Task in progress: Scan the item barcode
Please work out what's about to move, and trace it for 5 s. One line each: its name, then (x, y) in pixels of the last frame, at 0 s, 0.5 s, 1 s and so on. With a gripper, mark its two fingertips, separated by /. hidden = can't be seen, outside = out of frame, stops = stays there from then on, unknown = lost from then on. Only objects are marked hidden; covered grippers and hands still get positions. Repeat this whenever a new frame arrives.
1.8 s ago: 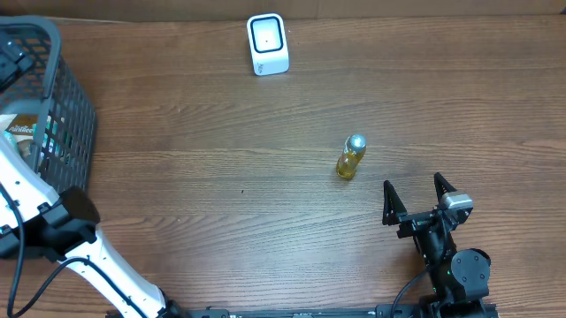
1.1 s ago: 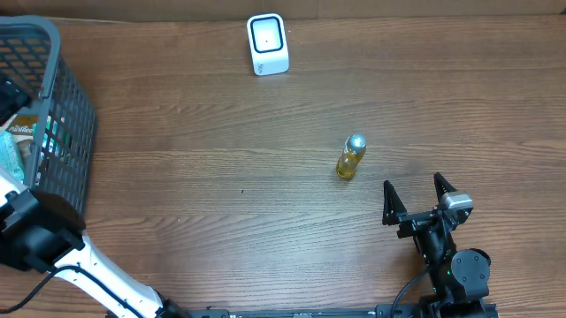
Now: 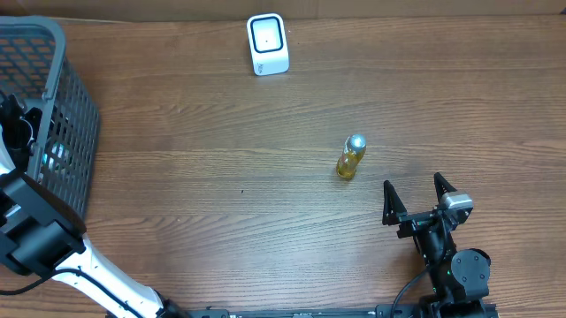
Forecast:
jar with green lid: hidden hidden hidden hidden hidden hidden (12, 91) (61, 97) (167, 129) (225, 152) (252, 169)
small teal tissue pack: hidden hidden hidden hidden hidden (21, 148) (8, 131) (42, 157) (129, 250) hidden hidden
robot's left gripper: (45, 157)/(76, 128) (47, 165)/(78, 136) (42, 170)/(74, 142) (42, 178)/(75, 148) (48, 175)/(70, 154) (27, 160)/(49, 137) outside/(8, 83) (39, 99)/(67, 74) (165, 126)/(198, 118) (235, 161)/(264, 153) (255, 196)/(280, 181)

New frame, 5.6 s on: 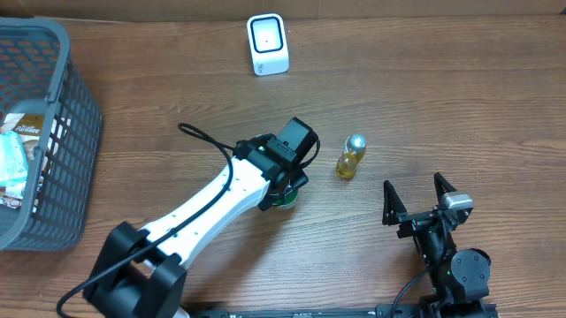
robot's left gripper: (268, 195)/(291, 179) (269, 194)/(305, 174) (253, 147)/(298, 142) (256, 162)/(260, 163) (271, 180)/(273, 181) (273, 183)/(273, 183) (224, 190)/(231, 191) (198, 217)/(213, 216) (162, 264)/(201, 242) (158, 272)/(196, 241) (151, 290)/(181, 253)

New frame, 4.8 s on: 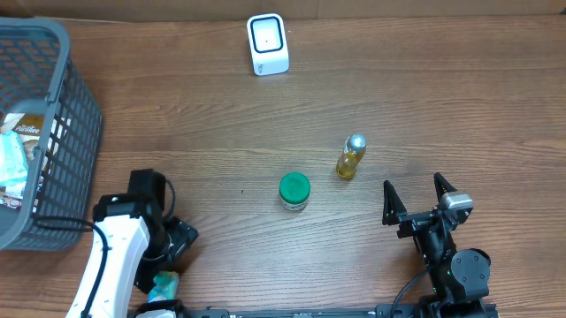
small teal tissue pack: (164, 287) (164, 287) (166, 287) (170, 254) (175, 212) (175, 212) (175, 212) (189, 210) (209, 210) stops
robot's left gripper: (153, 284)/(185, 248) (152, 289)/(183, 253) (166, 290)/(191, 257) (173, 268)/(192, 233) (186, 206)/(206, 174) (160, 172)/(196, 151) (157, 199)/(182, 190) (172, 208)/(193, 201) (203, 197)/(222, 192) (211, 194)/(230, 190) (188, 184)/(192, 183)

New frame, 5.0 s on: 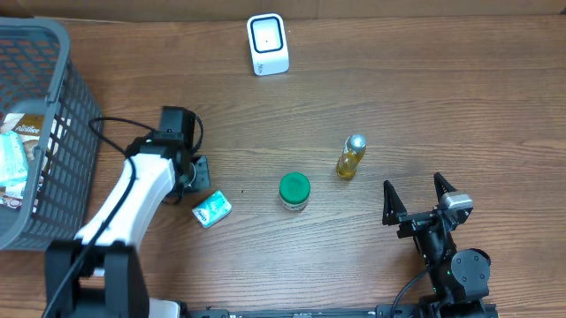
robot's left gripper: (188, 184)/(192, 183) (207, 217)/(207, 217) (203, 185)/(204, 185) (204, 182)/(233, 178) (210, 197)/(229, 195) (192, 205)/(220, 200) (201, 214)/(215, 211) (206, 213)/(217, 211) (213, 214)/(218, 213) (210, 214)/(211, 213) (192, 192)/(192, 192)

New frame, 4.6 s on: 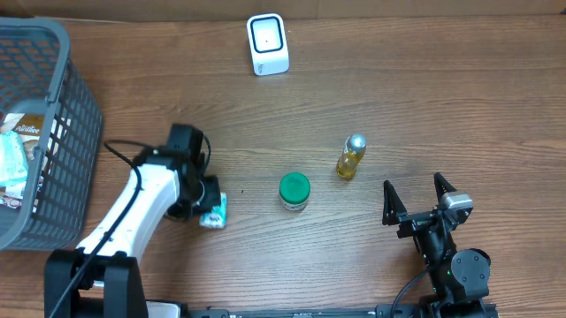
small teal tissue pack: (213, 210) (212, 196) (213, 186) (221, 192) (228, 198) (228, 198) (229, 198) stops
robot's left gripper: (206, 205)/(206, 205) (194, 188)/(195, 188) (208, 187)/(208, 187) (222, 190)/(222, 190) (225, 197)/(225, 197) (226, 198)/(226, 198) (226, 198)/(227, 198) (228, 200)/(229, 200) (226, 199)/(232, 201) (228, 199)/(235, 201) (232, 197)/(242, 199)

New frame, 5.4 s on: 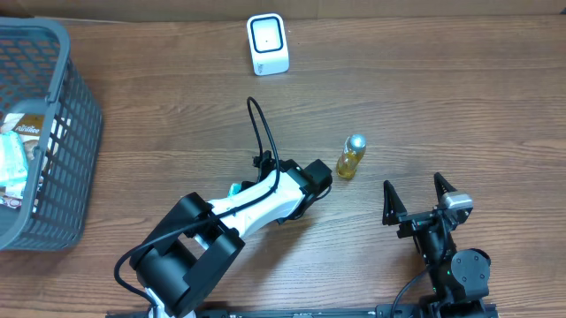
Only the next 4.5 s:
robot's left gripper: (236, 199)/(245, 201) (243, 189)/(253, 191) (227, 168)/(270, 178) (231, 165)/(274, 174) (212, 183)/(257, 190) (220, 189)/(258, 194) (232, 202)/(250, 205) (237, 201)/(247, 202) (239, 200)/(247, 200) (236, 195)/(254, 197)

